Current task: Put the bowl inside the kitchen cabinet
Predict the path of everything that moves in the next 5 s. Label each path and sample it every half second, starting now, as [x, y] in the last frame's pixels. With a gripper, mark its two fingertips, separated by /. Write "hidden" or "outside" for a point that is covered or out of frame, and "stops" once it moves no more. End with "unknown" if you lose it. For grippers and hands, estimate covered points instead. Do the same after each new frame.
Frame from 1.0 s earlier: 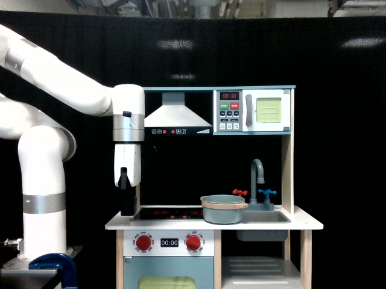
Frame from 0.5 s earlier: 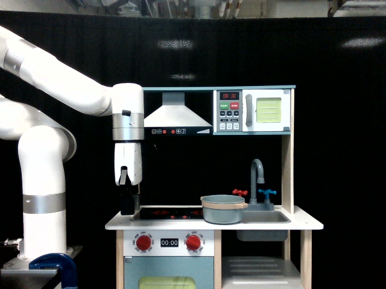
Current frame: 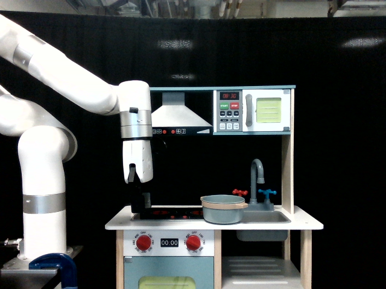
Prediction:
gripper: [147, 204]/[137, 210] [166, 200]/[158, 205] [185, 190]/[173, 198] [196, 181]/[186, 193] [204, 181]/[196, 196] [207, 184]/[198, 202] [212, 187]/[201, 205] [213, 190]/[207, 209] [214, 194]/[212, 212] [217, 195]/[217, 212] [220, 209]/[220, 214]

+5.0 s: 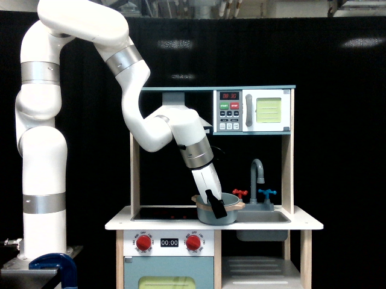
grey-blue toy pot with tan handles: [218, 209] [218, 205] [220, 222] [223, 259] [234, 263] [246, 267] [258, 270] [256, 275] stops
gripper: [220, 209]/[220, 214] [223, 212]/[223, 212] [223, 231]/[223, 231] [227, 264]/[227, 264] [247, 280]/[247, 280] [260, 282]/[260, 282] [263, 280]/[263, 280] [261, 269]/[264, 285] [258, 265]/[262, 288] [256, 262]/[260, 285] [255, 260]/[259, 283]

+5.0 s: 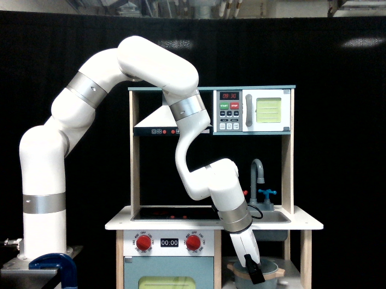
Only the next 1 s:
gripper: [255, 260]/[259, 283] [255, 258]/[259, 282] [251, 251]/[255, 275]

